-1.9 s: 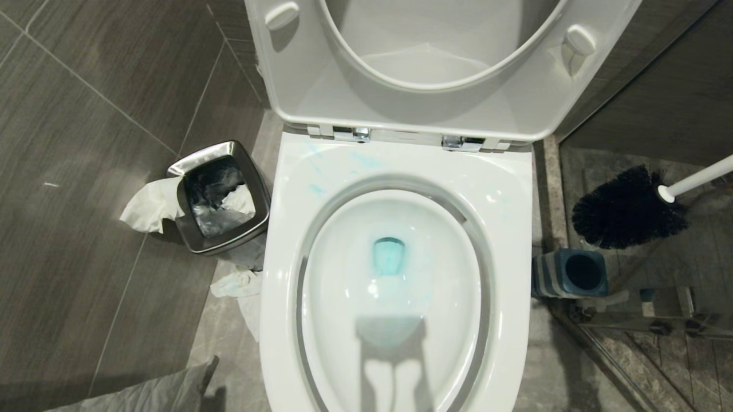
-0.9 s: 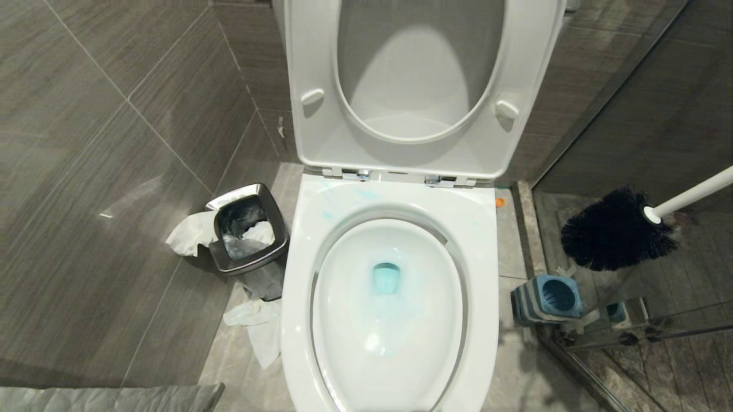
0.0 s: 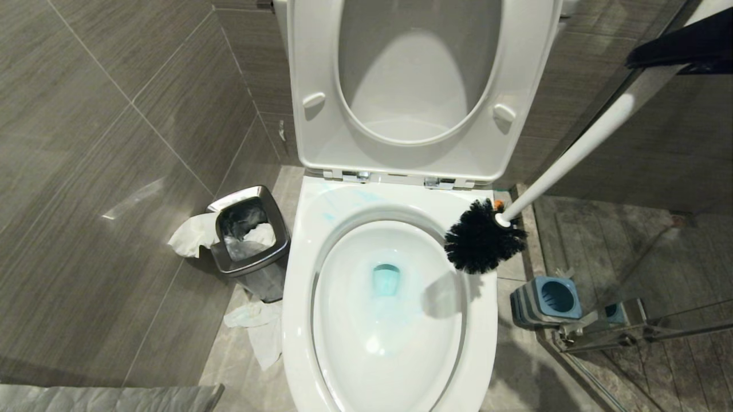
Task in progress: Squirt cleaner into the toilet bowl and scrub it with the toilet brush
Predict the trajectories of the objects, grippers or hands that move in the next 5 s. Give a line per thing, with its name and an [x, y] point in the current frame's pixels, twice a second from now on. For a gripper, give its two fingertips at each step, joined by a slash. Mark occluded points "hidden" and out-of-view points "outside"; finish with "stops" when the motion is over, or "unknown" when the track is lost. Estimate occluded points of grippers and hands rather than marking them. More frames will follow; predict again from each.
toilet brush with white handle and black bristles: [568, 160] [511, 163] [481, 171] [453, 179] [431, 188] [427, 195] [427, 205] [428, 219] [421, 226] [410, 241] [403, 259]
robot's right gripper: [634, 59]/[646, 65] [543, 94]/[557, 96] [475, 119]/[488, 120] [445, 148]/[458, 149] [426, 167]/[438, 168] [423, 172]/[435, 173] [427, 179]/[439, 180] [428, 193]/[440, 193] [424, 197]/[435, 197] [408, 207]/[417, 207] [404, 228]/[412, 227]

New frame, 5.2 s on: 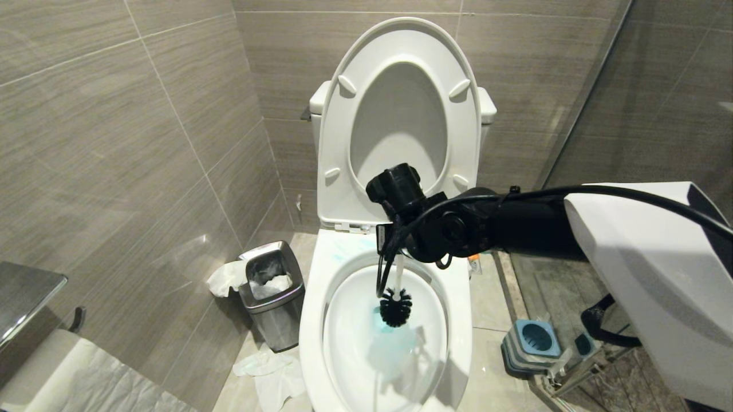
toilet brush with white handle and black bristles: [400, 264] [393, 286] [389, 287] [405, 266] [410, 257] [406, 263] [400, 272] [396, 279] [410, 251] [395, 260] [396, 281]
robot's right gripper: [400, 235]/[408, 235] [393, 258]/[400, 257] [390, 261]/[397, 260] [400, 234]/[408, 234] [410, 225]/[419, 224] [400, 239]/[407, 239] [392, 257]/[398, 256] [393, 250]/[401, 249] [405, 222]/[414, 222] [390, 231]/[398, 230] [392, 253]/[400, 252]

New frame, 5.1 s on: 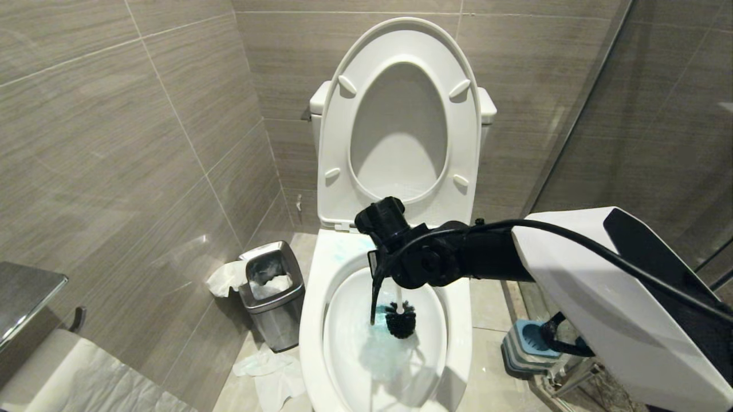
toilet brush with white handle and black bristles: [396, 286] [403, 268] [411, 248] [419, 233] [425, 240] [431, 247] [413, 279] [391, 306] [372, 292] [352, 278] [371, 259]
robot's right gripper: [393, 255]/[400, 253] [390, 259]/[397, 257] [393, 231]/[401, 230] [417, 201]/[427, 199] [429, 190]/[439, 188] [428, 209]/[438, 207] [406, 254]/[414, 252] [381, 286]/[389, 283] [345, 280]/[353, 278] [338, 254]/[345, 252] [366, 228]/[373, 227]

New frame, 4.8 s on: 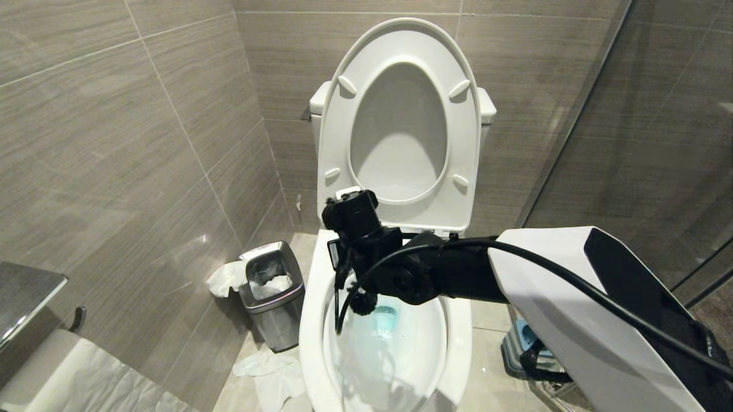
toilet brush with white handle and black bristles: [360, 263] [387, 257] [401, 295] [382, 290] [364, 285] [370, 271] [395, 272] [405, 301] [372, 317] [353, 288] [369, 267]
robot's right gripper: [352, 237]/[360, 235] [383, 228]/[389, 227] [393, 268]/[400, 266] [360, 300]/[368, 297] [345, 269]/[353, 267] [366, 244]/[373, 243] [393, 243]/[400, 242] [399, 277]/[406, 274] [366, 300]/[374, 296] [343, 265]/[350, 263] [369, 242]/[376, 241]

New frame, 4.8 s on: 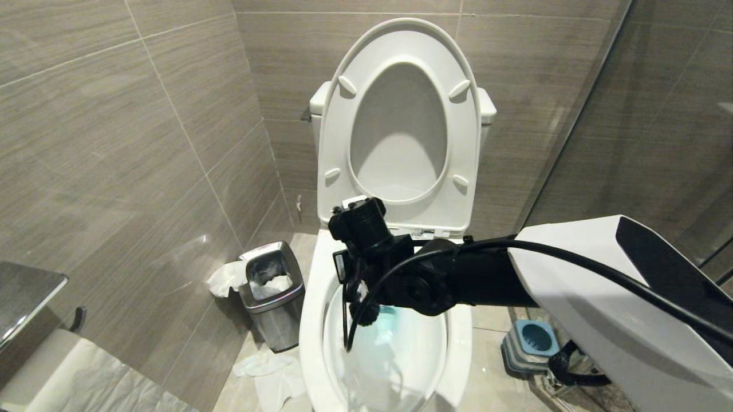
toilet brush with white handle and black bristles: [362, 270] [379, 263] [385, 277] [390, 270] [395, 254] [384, 269] [387, 277] [393, 275] [392, 298] [402, 302] [404, 272]
robot's right gripper: [357, 249]/[364, 247] [375, 240]/[382, 238] [383, 257]/[390, 256] [388, 259]/[394, 258] [395, 232]/[403, 230] [381, 245]/[389, 244] [382, 260]/[389, 258] [387, 251]/[395, 249] [382, 271]/[390, 268] [396, 282]/[403, 279] [399, 252]/[406, 250]

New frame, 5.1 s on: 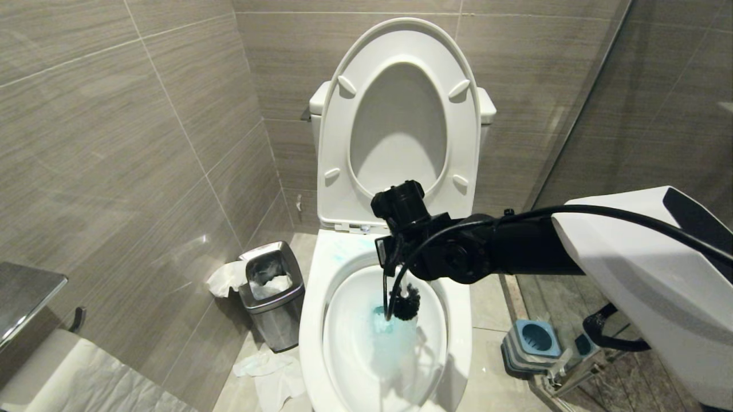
toilet brush with white handle and black bristles: [403, 262] [392, 256] [372, 266] [356, 293] [386, 296] [408, 285] [386, 262] [366, 276] [378, 278] [381, 288] [386, 278]
robot's right gripper: [397, 240]/[404, 238] [390, 232]/[397, 231] [368, 241]/[375, 239] [341, 275]/[349, 273] [379, 300]/[387, 297] [410, 265]/[418, 264] [390, 236]/[397, 235] [362, 255]/[369, 254] [380, 252]/[387, 251] [379, 267]/[386, 266] [387, 252]/[394, 251]

